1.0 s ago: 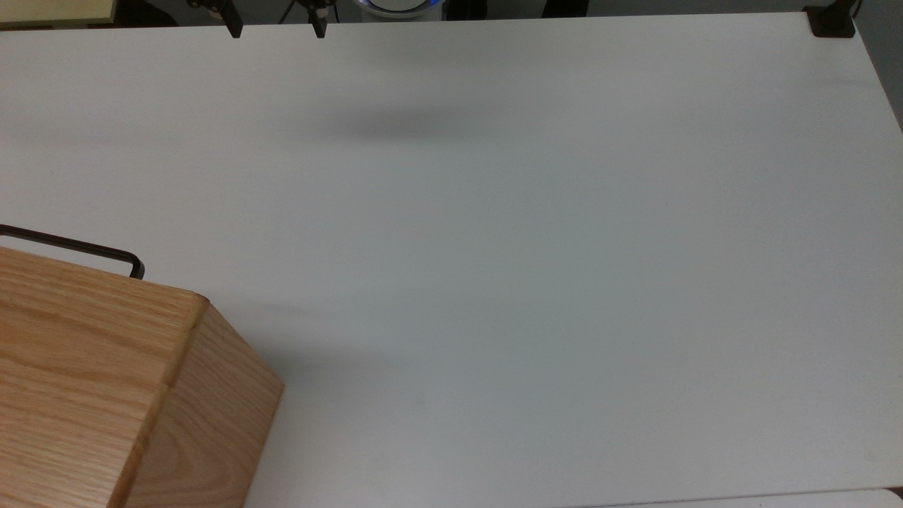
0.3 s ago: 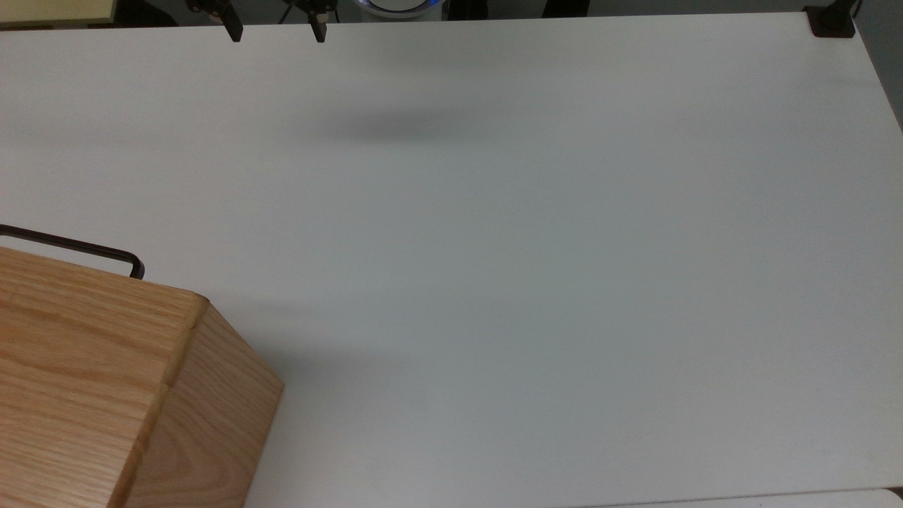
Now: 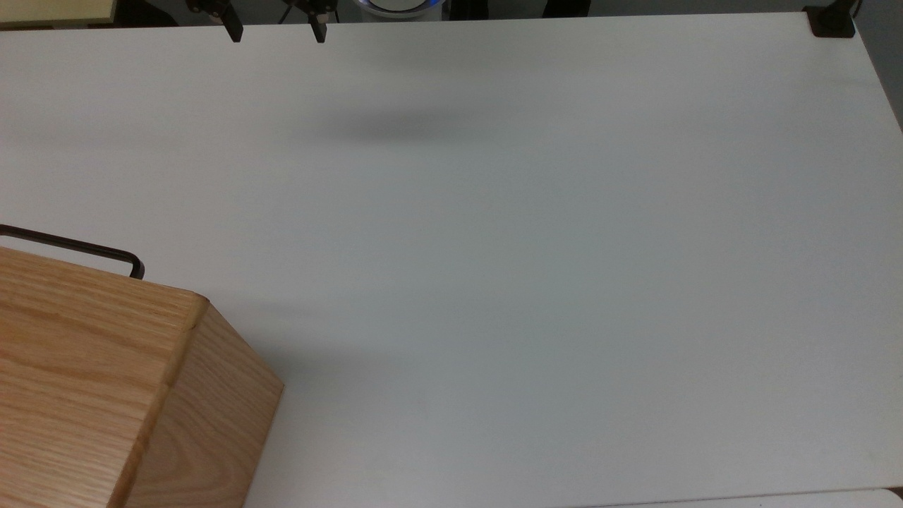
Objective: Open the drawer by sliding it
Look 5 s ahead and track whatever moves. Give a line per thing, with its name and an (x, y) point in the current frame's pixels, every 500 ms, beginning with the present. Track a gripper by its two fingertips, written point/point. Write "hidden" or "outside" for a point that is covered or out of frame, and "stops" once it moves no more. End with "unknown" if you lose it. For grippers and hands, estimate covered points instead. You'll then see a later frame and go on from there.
gripper: (243, 39)/(319, 38) (243, 40)/(319, 38) (243, 41)/(319, 39) (246, 48)/(321, 47) (219, 86)/(270, 110) (159, 146)/(141, 182) (111, 188)/(76, 219) (85, 230)/(57, 249) (78, 235)/(58, 248) (85, 249)/(68, 261) (78, 251)/(69, 258)

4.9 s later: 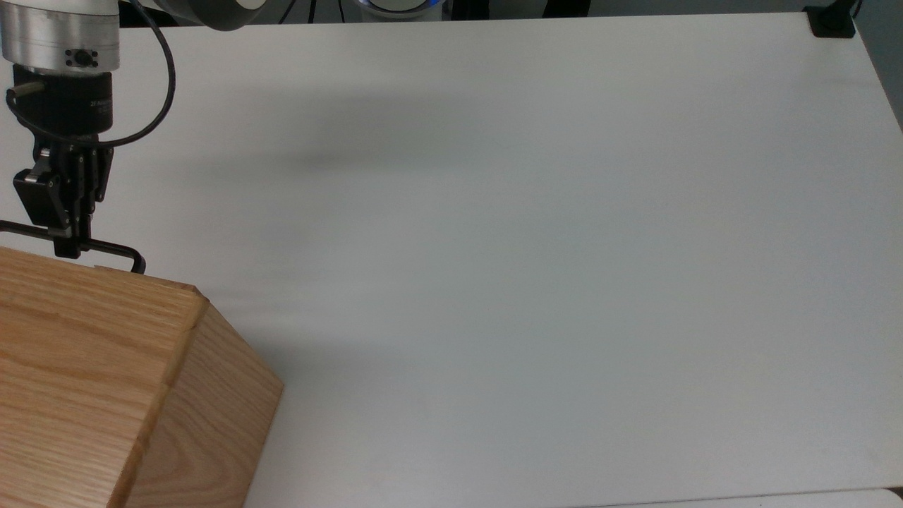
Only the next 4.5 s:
wooden drawer with black handle: (82, 349) (86, 336) (99, 294) (110, 243) (116, 197) (120, 172) (123, 156) stops
wooden cabinet: (113, 392) (113, 392) (113, 392) (115, 384) (118, 378) stops
gripper: (77, 253)/(68, 259) (84, 239)/(76, 246) (104, 202)/(98, 210) (118, 146)/(115, 153) (127, 106)/(127, 113) (131, 77)/(132, 84) (146, 49)/(155, 63) (138, 14)/(174, 32) (245, 19)/(316, 31) (277, 23)/(353, 32)

